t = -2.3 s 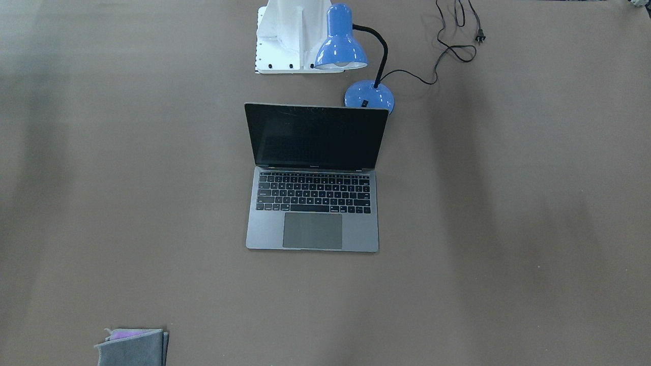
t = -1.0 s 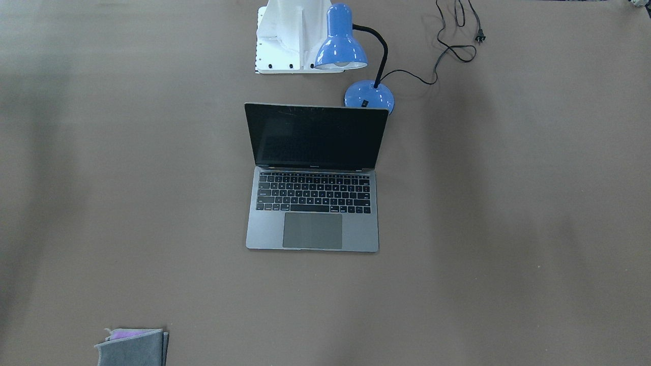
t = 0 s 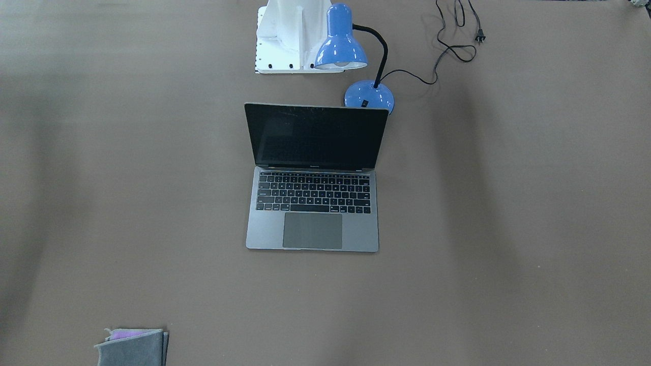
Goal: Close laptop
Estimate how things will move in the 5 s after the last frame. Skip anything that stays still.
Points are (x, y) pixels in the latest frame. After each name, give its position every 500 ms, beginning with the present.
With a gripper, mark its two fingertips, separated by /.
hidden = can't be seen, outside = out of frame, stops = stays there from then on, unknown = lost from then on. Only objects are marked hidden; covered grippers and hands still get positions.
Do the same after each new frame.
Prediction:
robot's left gripper: outside outside/(641, 132) (585, 157)/(552, 134) (486, 146)/(462, 121) (434, 134)/(417, 115) (385, 118)/(385, 118) (373, 112)/(373, 112) (371, 106)/(371, 106) (375, 109)/(375, 109) (381, 117)/(381, 117) (381, 125)/(381, 125)
robot's right gripper: outside (13, 140)/outside (108, 133)/(73, 142) (177, 111)/(148, 121) (210, 87)/(201, 91) (238, 83)/(238, 83) (259, 85)/(259, 85) (256, 96)/(256, 96) (257, 100)/(257, 100) (255, 111)/(255, 111) (255, 122)/(255, 122)

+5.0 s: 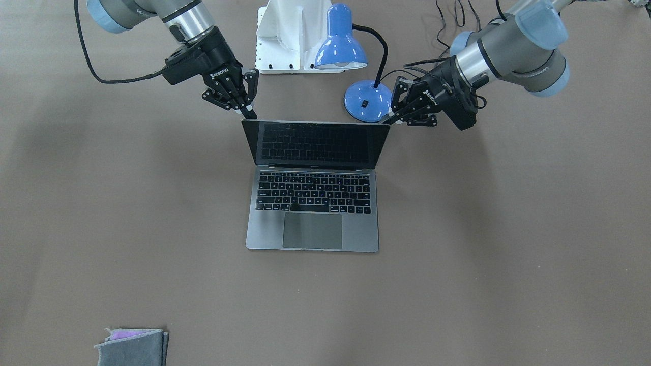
silver laptop: (314, 185) (314, 194) (314, 203) (313, 208) stops
robot's left gripper: (382, 124)/(382, 124) (379, 139)/(379, 139) (377, 166)/(377, 166) (376, 202)/(376, 202) (381, 224)/(381, 224) (381, 234)/(381, 234) (378, 236)/(378, 236) (375, 230)/(375, 230) (406, 208)/(390, 203) (517, 175)/(475, 162) (646, 157)/(600, 139)
robot's right gripper: (255, 121)/(255, 121) (254, 143)/(254, 143) (251, 172)/(251, 172) (251, 192)/(251, 192) (256, 218)/(256, 218) (257, 234)/(257, 234) (257, 236)/(257, 236) (260, 233)/(260, 233) (227, 224)/(220, 224) (119, 197)/(82, 200) outside

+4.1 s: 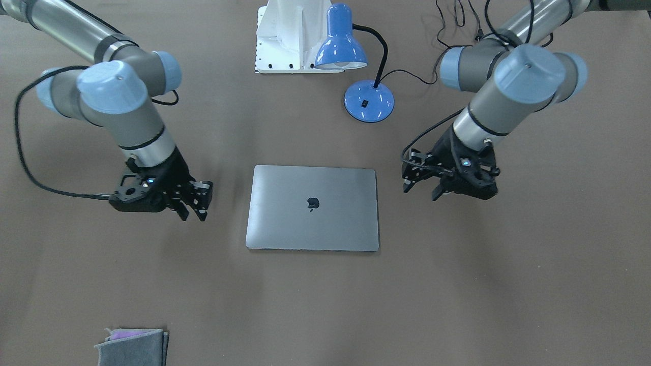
robot's left gripper: (429, 198)/(407, 191) (554, 172)/(509, 158) outside/(632, 129) outside outside outside outside stops
robot's right gripper: (206, 218)/(193, 217) (79, 188)/(36, 193) outside outside outside outside outside outside outside outside outside

